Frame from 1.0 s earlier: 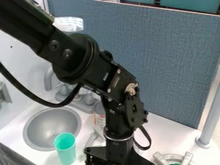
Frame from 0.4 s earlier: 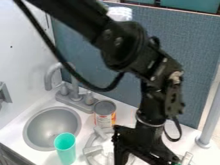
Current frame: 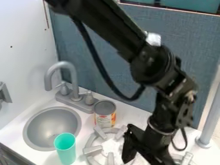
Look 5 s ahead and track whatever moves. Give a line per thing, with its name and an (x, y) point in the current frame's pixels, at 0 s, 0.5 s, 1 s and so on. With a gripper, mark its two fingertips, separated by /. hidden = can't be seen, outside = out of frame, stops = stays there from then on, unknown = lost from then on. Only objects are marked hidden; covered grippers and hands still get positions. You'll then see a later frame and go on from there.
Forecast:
green toy broccoli: hidden (175, 164) hidden hidden hidden hidden hidden (108, 142) (110, 145) (110, 144) (110, 142)
black robot gripper: (125, 163)/(155, 164) (131, 164)/(156, 164) outside outside outside outside (122, 148)/(133, 154) (105, 152)/(116, 154) (103, 154)/(114, 156) (101, 152)/(117, 153) (96, 147)/(120, 149)

